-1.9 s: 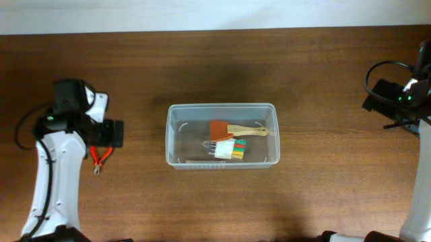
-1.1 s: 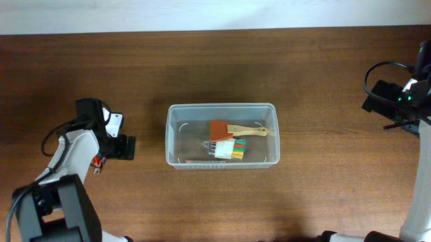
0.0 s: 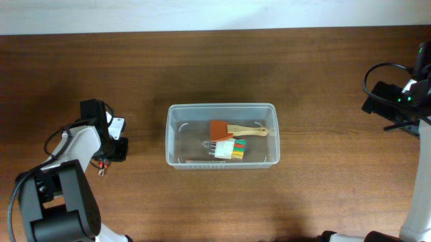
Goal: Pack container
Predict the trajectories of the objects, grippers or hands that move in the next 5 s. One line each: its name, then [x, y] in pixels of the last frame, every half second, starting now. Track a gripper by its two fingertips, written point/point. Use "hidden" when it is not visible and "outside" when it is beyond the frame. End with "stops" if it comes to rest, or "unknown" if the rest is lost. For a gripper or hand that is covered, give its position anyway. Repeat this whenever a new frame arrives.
orange-handled pliers: [102, 161] [105, 164] [110, 157] [134, 124] [157, 118] [179, 130] [193, 137] stops
robot's left gripper: [111, 154]/[120, 155] [113, 155]/[115, 155] [113, 155]/[115, 155] [121, 109]/[123, 110] [210, 118]/[210, 121] [204, 130]/[206, 138] [200, 126]/[206, 139] [139, 72]/[170, 90] [97, 86]/[134, 90] [82, 136]/[125, 138] [79, 155]/[120, 153]
robot's right gripper: [372, 106]/[412, 126] [371, 107]/[411, 127] [371, 108]/[411, 128] [371, 108]/[411, 128] [371, 108]/[411, 127] [371, 108]/[411, 128] [368, 107]/[408, 125] [291, 81]/[330, 70] [305, 84]/[346, 74] [321, 148]/[364, 144] [313, 167]/[352, 163]

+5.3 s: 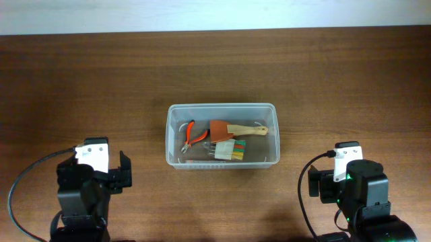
robot's left gripper: [79, 155]/[120, 153] [79, 155]/[120, 153] [79, 155]/[120, 153] [79, 155]/[120, 153] [79, 155]/[120, 153] [79, 155]/[120, 153] [79, 155]/[120, 153] [79, 155]/[120, 153] [79, 158]/[121, 155] [91, 169]/[133, 169] [98, 149]/[137, 149]
robot's right gripper: [313, 167]/[352, 164] [316, 165]/[355, 165] [329, 157]/[371, 161] [313, 145]/[349, 148] [317, 146]/[352, 151] [315, 146]/[350, 151] [311, 148]/[347, 149] stops

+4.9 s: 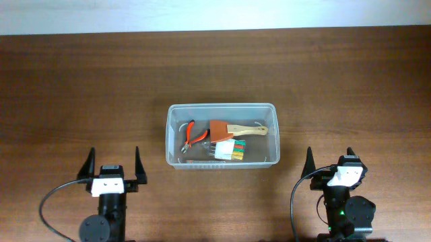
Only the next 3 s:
robot's left gripper: [95, 149]/[136, 148] [100, 155]/[138, 154] [99, 155]/[137, 153] [100, 155]/[137, 153] [101, 155]/[138, 153] [109, 153]/[146, 154] [109, 153]/[146, 154]

